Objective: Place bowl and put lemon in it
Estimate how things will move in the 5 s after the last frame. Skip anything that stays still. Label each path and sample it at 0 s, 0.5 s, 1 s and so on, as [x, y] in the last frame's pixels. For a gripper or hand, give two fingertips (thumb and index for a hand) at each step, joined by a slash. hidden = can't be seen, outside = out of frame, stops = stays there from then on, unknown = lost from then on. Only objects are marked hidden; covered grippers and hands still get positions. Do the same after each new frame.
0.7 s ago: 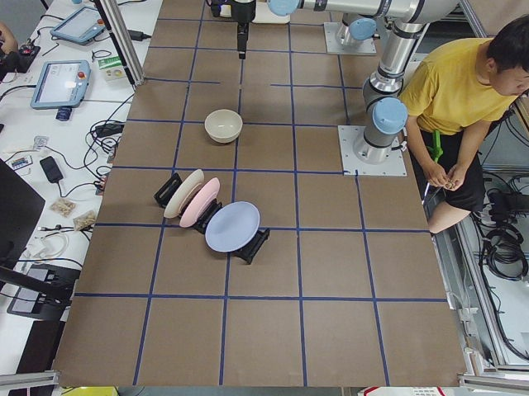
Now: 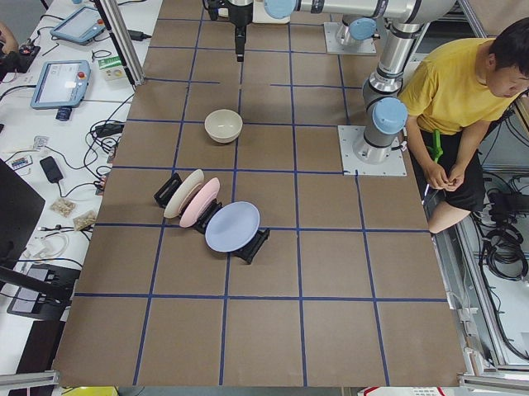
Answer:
cream bowl: [223, 125] [223, 125] [223, 125] [223, 125] [223, 125] [223, 125] [222, 125] [222, 124] [227, 102] [232, 81] [236, 72]
left gripper: [240, 62]/[240, 57] [231, 76]/[231, 70] [221, 97]/[221, 91] [211, 128]/[212, 121] [215, 142]/[216, 132] [218, 147]/[219, 137] [219, 143]/[219, 137] [220, 139]/[220, 135] [226, 117]/[226, 113] [232, 94]/[232, 91] [236, 85]/[236, 81]
hand on the left: [448, 180]/[446, 186] [448, 176]/[447, 185] [449, 176]/[447, 184] [450, 180]/[448, 186] [450, 183]/[450, 188] [450, 181]/[451, 187] [451, 177]/[451, 183] [451, 172]/[451, 180] [449, 162]/[444, 172] [447, 152]/[436, 164] [448, 147]/[436, 160]
hand on the right: [450, 179]/[448, 187] [449, 179]/[448, 186] [449, 179]/[447, 186] [451, 180]/[448, 188] [452, 183]/[450, 191] [453, 183]/[449, 193] [452, 181]/[446, 194] [451, 180]/[444, 195] [447, 181]/[440, 194] [442, 181]/[436, 193] [440, 180]/[437, 191]

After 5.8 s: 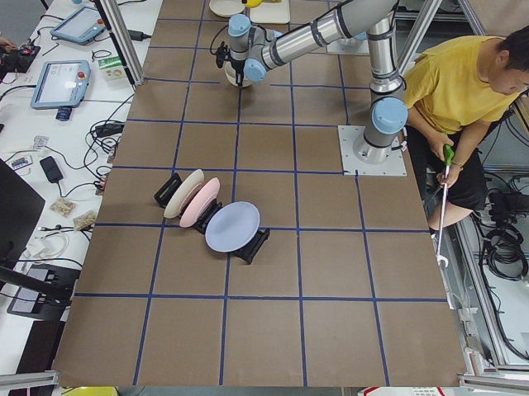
yellow lemon: [252, 2] [251, 15] [249, 28] [247, 42] [243, 57] [241, 66] [241, 71] [240, 76] stops
green-handled reacher tool: [444, 202] [460, 177] [475, 152] [488, 132] hidden hidden hidden hidden hidden hidden hidden
left gripper: [240, 87]/[240, 83] [239, 82]/[239, 78] [237, 77]/[237, 72] [238, 72]/[238, 67] [244, 67]/[244, 62] [247, 65]/[247, 60] [248, 65]/[248, 60] [249, 64]/[249, 60] stops
right gripper: [246, 2]/[259, 1] [245, 16]/[256, 14] [244, 29]/[253, 27] [243, 44]/[251, 40] [238, 60]/[247, 55] [237, 69]/[245, 64] [237, 73]/[244, 67] [238, 76]/[243, 70] [236, 69]/[240, 63] [232, 50]/[236, 45] [228, 31]/[231, 27]
hand on the right: [441, 176]/[442, 186] [453, 158]/[453, 168] [465, 141]/[464, 151] [475, 116]/[473, 126] [479, 65]/[478, 77] outside outside outside outside outside outside

